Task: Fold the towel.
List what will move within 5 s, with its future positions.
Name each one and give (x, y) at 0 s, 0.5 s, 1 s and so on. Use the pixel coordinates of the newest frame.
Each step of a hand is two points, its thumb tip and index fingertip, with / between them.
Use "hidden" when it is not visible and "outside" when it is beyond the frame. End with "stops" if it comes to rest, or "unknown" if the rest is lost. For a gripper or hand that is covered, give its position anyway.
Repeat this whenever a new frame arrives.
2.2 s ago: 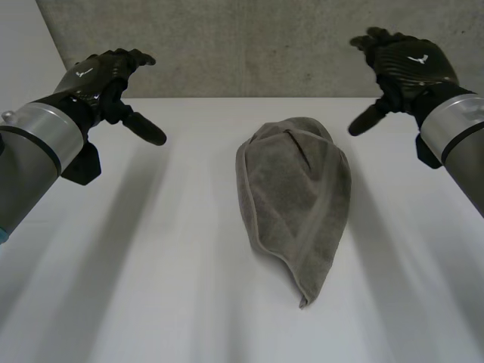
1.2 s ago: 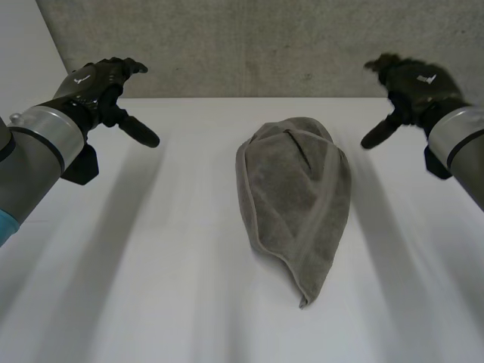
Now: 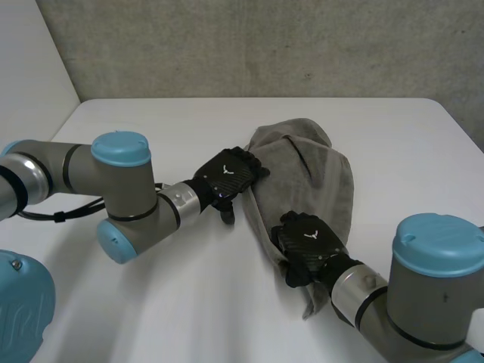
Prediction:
gray towel: (299, 198) (310, 202) (319, 204) (327, 203) (330, 203) (329, 205) (333, 201) (355, 175) (370, 156) (350, 168) (336, 175)
left robot hand: (230, 222)/(268, 172) (230, 222)/(265, 175) (230, 226)/(268, 173) (232, 219)/(266, 169) (234, 209)/(257, 169) (248, 214)/(267, 177) (245, 197)/(262, 170) (210, 127)/(223, 104) (191, 89)/(202, 65) (235, 181)/(250, 131) (258, 228)/(270, 177)
right robot hand: (290, 279)/(274, 237) (345, 261)/(329, 233) (381, 253)/(365, 228) (402, 241)/(388, 218) (413, 240)/(398, 219) (407, 244)/(392, 224) (407, 231)/(393, 210) (417, 148)/(404, 126) (421, 86)/(408, 63) (398, 108)/(382, 86) (388, 120)/(370, 99)

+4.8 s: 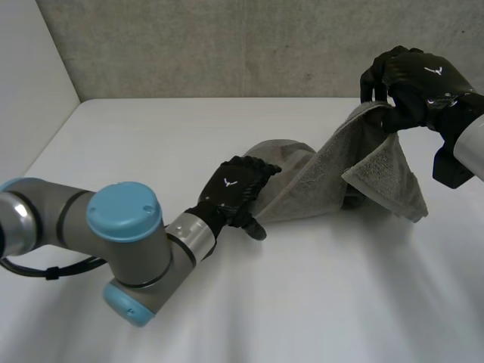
gray towel: (339, 175) (330, 178) (319, 182) (288, 151) (263, 50) (255, 120) (256, 187) (259, 188) (259, 190) (259, 190) (262, 183)
left robot hand: (262, 236)/(279, 170) (234, 214)/(243, 174) (194, 192)/(199, 169) (154, 142)/(159, 123) outside (154, 141)/(163, 119) (167, 229)/(177, 194) (183, 242)/(199, 192) (195, 263)/(219, 215) (180, 270)/(206, 232) (134, 244)/(162, 197)
right robot hand: (385, 121)/(366, 100) (396, 127)/(376, 107) (409, 140)/(387, 120) (404, 118)/(397, 97) (385, 46)/(383, 28) (361, 145)/(347, 117) (368, 197)/(357, 172) (382, 185)/(373, 160) (386, 184)/(378, 160) stops

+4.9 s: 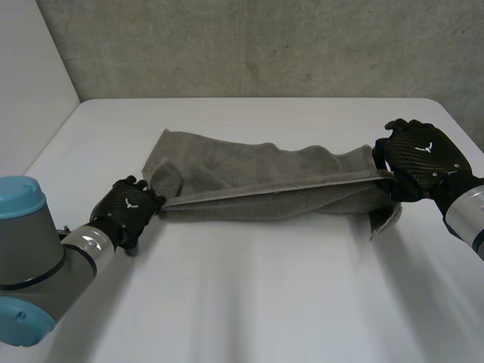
left robot hand: (132, 251)/(163, 201) (138, 221)/(157, 184) (131, 222)/(147, 180) (142, 233)/(159, 194) (146, 239)/(164, 203) (155, 232)/(168, 201) (158, 248)/(179, 195) (183, 265)/(208, 204) (227, 261)/(240, 197) (222, 240)/(229, 206) (187, 217)/(193, 191)
right robot hand: (386, 186)/(377, 163) (384, 187)/(376, 165) (385, 187)/(377, 166) (383, 193)/(374, 170) (398, 188)/(390, 167) (403, 184)/(396, 165) (402, 186)/(395, 167) (402, 183)/(395, 163) (403, 163)/(397, 145) (405, 162)/(399, 144) (389, 181)/(383, 163)

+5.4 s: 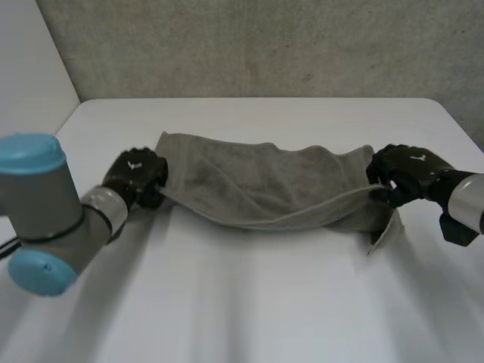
gray towel: (259, 188) (257, 26) (255, 163) (257, 170) (258, 178) (274, 183) (280, 186) (265, 189) (242, 158) (245, 80) (253, 112)
left robot hand: (160, 198)/(164, 178) outside (146, 165)/(150, 144) (140, 185)/(145, 162) (135, 205)/(139, 180) (134, 185)/(135, 163) (125, 168)/(125, 149) (110, 173)/(112, 156) (75, 92)/(83, 64) (95, 38)/(98, 19) (110, 96)/(113, 80)
right robot hand: (377, 197)/(371, 178) outside (364, 177)/(348, 150) (373, 181)/(361, 156) (383, 186)/(374, 163) (390, 222)/(388, 193) (391, 243)/(395, 214) (384, 226)/(389, 207) (407, 119)/(390, 97) (396, 89)/(378, 63) (401, 123)/(386, 96)

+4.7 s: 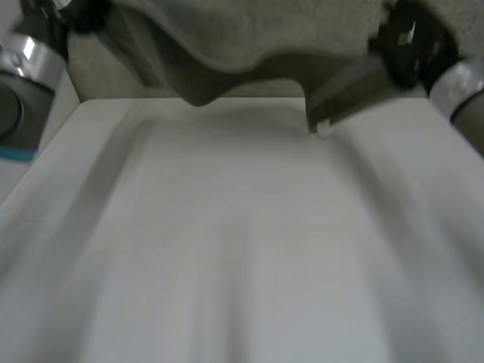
gray towel: (246, 49) (259, 154) (246, 110) (253, 124) (253, 82) (261, 163) (268, 188) (259, 198) (265, 195) (268, 193) (271, 191)
left robot hand: (103, 17)/(104, 2) (114, 149)/(119, 132) outside (85, 44)/(85, 17) (89, 42)/(91, 21) (105, 135)/(109, 119) (107, 143)/(110, 128) (129, 153)/(134, 141) (145, 155)/(149, 142) (145, 168)/(153, 135) (145, 180)/(157, 127)
right robot hand: (392, 76)/(374, 49) (408, 154)/(395, 128) outside (425, 36)/(413, 4) (417, 17)/(416, 0) (417, 118)/(406, 97) (429, 144)/(420, 126) (387, 167)/(374, 150) (377, 159)/(367, 140) (387, 158)/(375, 119) (397, 156)/(384, 99)

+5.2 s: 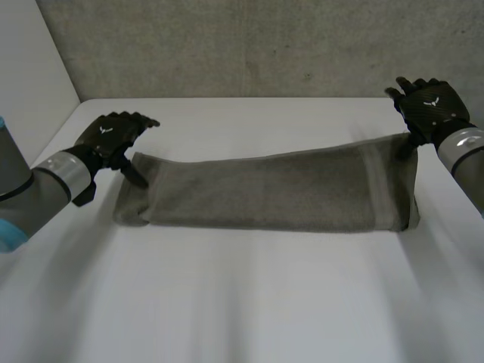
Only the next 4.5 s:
gray towel: (272, 191) (268, 193) (265, 194) (265, 194) (266, 194) (266, 195) (285, 197) (314, 200) (291, 201) (271, 204)
left robot hand: (145, 185)/(158, 124) (151, 206)/(164, 143) (157, 223)/(170, 159) (159, 228)/(171, 163) (160, 230)/(173, 164) (161, 231)/(174, 165) (161, 231)/(174, 166) (161, 231)/(173, 165) (160, 231)/(173, 164) (172, 231)/(187, 162)
right robot hand: (401, 156)/(387, 91) (397, 206)/(385, 141) (395, 246)/(383, 185) (400, 242)/(383, 197) (412, 227)/(400, 191) (408, 228)/(397, 198) (437, 212)/(428, 186) (477, 175)/(471, 152) (327, 174)/(313, 149) (271, 231)/(237, 182)

